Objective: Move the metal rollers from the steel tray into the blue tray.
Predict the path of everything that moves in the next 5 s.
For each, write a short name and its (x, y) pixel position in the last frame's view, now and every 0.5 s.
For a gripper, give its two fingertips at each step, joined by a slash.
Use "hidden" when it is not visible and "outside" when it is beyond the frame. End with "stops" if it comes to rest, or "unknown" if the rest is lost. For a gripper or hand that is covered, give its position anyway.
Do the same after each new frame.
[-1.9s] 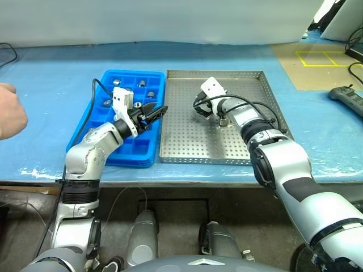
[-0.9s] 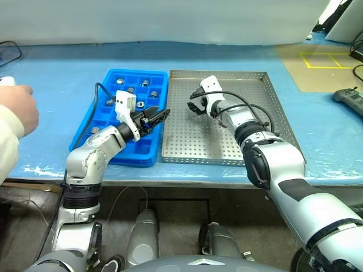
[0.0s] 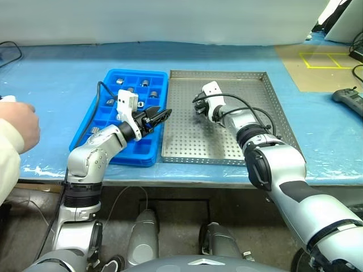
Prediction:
metal roller: (199, 108) (185, 101) (178, 101) (171, 101) (172, 100) (169, 101) hidden hidden hidden hidden hidden
metal roller: (226, 122) hidden hidden hidden (227, 121) (223, 121) (220, 120) (218, 120) stops
metal roller: hidden hidden hidden hidden (235, 117) hidden hidden hidden (224, 115) stops
left gripper: (172, 110)/(161, 106) (171, 109)/(161, 105) (169, 105)/(158, 101) (167, 101)/(155, 96) (174, 85)/(165, 74) (172, 98)/(163, 92) (167, 105)/(159, 99) (163, 109)/(156, 102) (158, 113)/(153, 104) (163, 114)/(159, 103) (170, 114)/(165, 101)
right gripper: (195, 108)/(199, 100) (169, 119)/(176, 114) (170, 109)/(180, 103) (170, 99)/(184, 91) (198, 75)/(215, 72) (204, 89)/(223, 87) (206, 101)/(225, 99) (209, 110)/(227, 107) (212, 118)/(229, 116) (210, 119)/(227, 115) (207, 118)/(224, 115)

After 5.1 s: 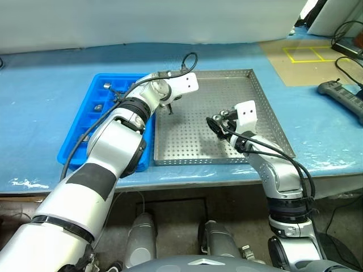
metal roller: hidden (162, 103) (161, 104) hidden (167, 107) (168, 106) hidden hidden hidden hidden (188, 108)
left gripper: (171, 114)/(167, 101) (160, 108)/(155, 99) (157, 113)/(154, 103) (164, 118)/(158, 109) (193, 105)/(173, 113) (177, 105)/(165, 115) (172, 114)/(160, 121) (175, 127)/(157, 130) (181, 134)/(155, 135) (159, 109)/(144, 108) (150, 104)/(142, 101)
right gripper: (206, 118)/(223, 114) (204, 119)/(221, 115) (209, 126)/(226, 122) (211, 127)/(228, 124) (204, 124)/(221, 120) (203, 124)/(221, 121) (205, 127)/(222, 124) (206, 128)/(223, 125) (206, 129)/(223, 126) (191, 120)/(206, 111) (180, 107)/(196, 95)

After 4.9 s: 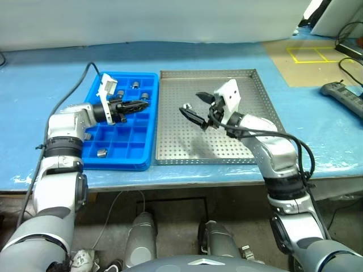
metal roller: (187, 108) (190, 107) (191, 106) (189, 106) (184, 104) (160, 113) (149, 115) (147, 112) (153, 118) hidden hidden
metal roller: hidden hidden hidden hidden hidden hidden hidden (229, 121) hidden (217, 119) (218, 119)
metal roller: hidden hidden (229, 114) (228, 114) (228, 114) hidden hidden (238, 117) hidden (226, 114) (229, 117)
left gripper: (149, 104)/(141, 101) (157, 103)/(147, 97) (156, 102)/(144, 96) (159, 109)/(147, 100) (158, 113)/(147, 103) (142, 128)/(133, 111) (131, 134)/(120, 119) (129, 133)/(116, 121) (145, 130)/(132, 117) (163, 127)/(153, 115) (168, 127)/(158, 115)
right gripper: (179, 108)/(196, 94) (183, 104)/(197, 98) (180, 103)/(192, 96) (177, 109)/(187, 102) (178, 107)/(186, 100) (157, 120)/(163, 109) (146, 120)/(153, 110) (144, 116)/(153, 109) (158, 103)/(168, 91) (205, 109)/(222, 100) (216, 114)/(235, 107)

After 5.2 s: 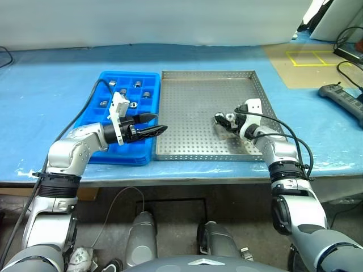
metal roller: (219, 118) (219, 118) (219, 118) (219, 119) (216, 119) (214, 101) (206, 72) (202, 76) (199, 82) (198, 85) (199, 87)
metal roller: (230, 118) (229, 121) (227, 121) (225, 122) (223, 122) (219, 111) (210, 85) (207, 89) (207, 96) (207, 98) (207, 100)
left gripper: (167, 127)/(158, 115) (168, 126)/(158, 115) (170, 126)/(159, 115) (171, 125)/(160, 115) (172, 126)/(161, 115) (179, 121)/(167, 111) (196, 107)/(184, 100) (210, 93)/(198, 90) (213, 96)/(204, 93) (212, 98)/(204, 95) (211, 101)/(204, 98)
right gripper: (215, 117)/(235, 110) (212, 116)/(228, 114) (209, 117)/(225, 114) (207, 118)/(222, 114) (208, 119)/(222, 114) (208, 97)/(215, 98) (205, 62)/(202, 70) (201, 66)/(198, 74) (197, 74)/(194, 81) (196, 78)/(194, 84) (196, 80)/(194, 86)

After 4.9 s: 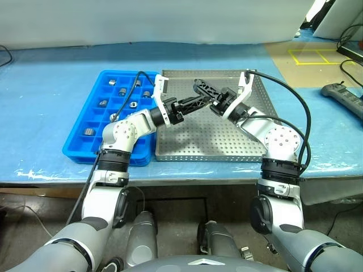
metal roller: (199, 87) (199, 88) (199, 90) (199, 90) (200, 90) (201, 90) (207, 74) (205, 83) (235, 91) (237, 94) (210, 96)
metal roller: (207, 100) (206, 101) (206, 102) (206, 102) (207, 102) (208, 101) (211, 86) (208, 94) (204, 99) (193, 102) (162, 111)
left gripper: (211, 100)/(204, 97) (209, 104)/(204, 100) (208, 103)/(204, 99) (209, 103)/(205, 99) (210, 103)/(206, 99) (210, 102)/(206, 99) (213, 87)/(209, 83) (211, 95)/(207, 91) (208, 100)/(204, 95) (196, 103)/(193, 98) (164, 113)/(160, 108)
right gripper: (196, 79)/(194, 86) (195, 81)/(193, 87) (195, 82)/(193, 88) (196, 82)/(195, 88) (197, 82)/(196, 88) (198, 82)/(197, 88) (205, 65)/(202, 72) (204, 75)/(201, 83) (233, 83)/(231, 91) (236, 88)/(234, 94) (204, 92)/(207, 96)

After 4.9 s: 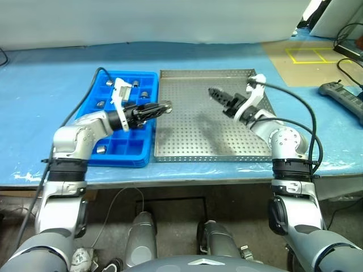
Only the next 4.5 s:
metal roller: (142, 121) (145, 120) (147, 119) (148, 119) (147, 119) (150, 118) stops
metal roller: (214, 94) (192, 105) (183, 114) (182, 117) (175, 121) (162, 132) (149, 143) (146, 145) stops
metal roller: (166, 107) (144, 127) (129, 127) (130, 129) (127, 129) (130, 128) (132, 127) hidden hidden hidden
left gripper: (169, 109)/(164, 104) (146, 129)/(141, 124) (133, 128)/(126, 124) (133, 124)/(125, 119) (128, 104)/(119, 98) (128, 117)/(118, 110) (128, 131)/(118, 122) (141, 129)/(130, 120) (157, 123)/(146, 115) (167, 120)/(157, 112)
right gripper: (209, 89)/(211, 94) (185, 105)/(190, 103) (174, 117)/(183, 112) (174, 118)/(182, 114) (167, 121)/(175, 116) (154, 128)/(162, 122) (140, 135)/(149, 127) (153, 128)/(163, 121) (176, 115)/(188, 111) (189, 107)/(203, 105)

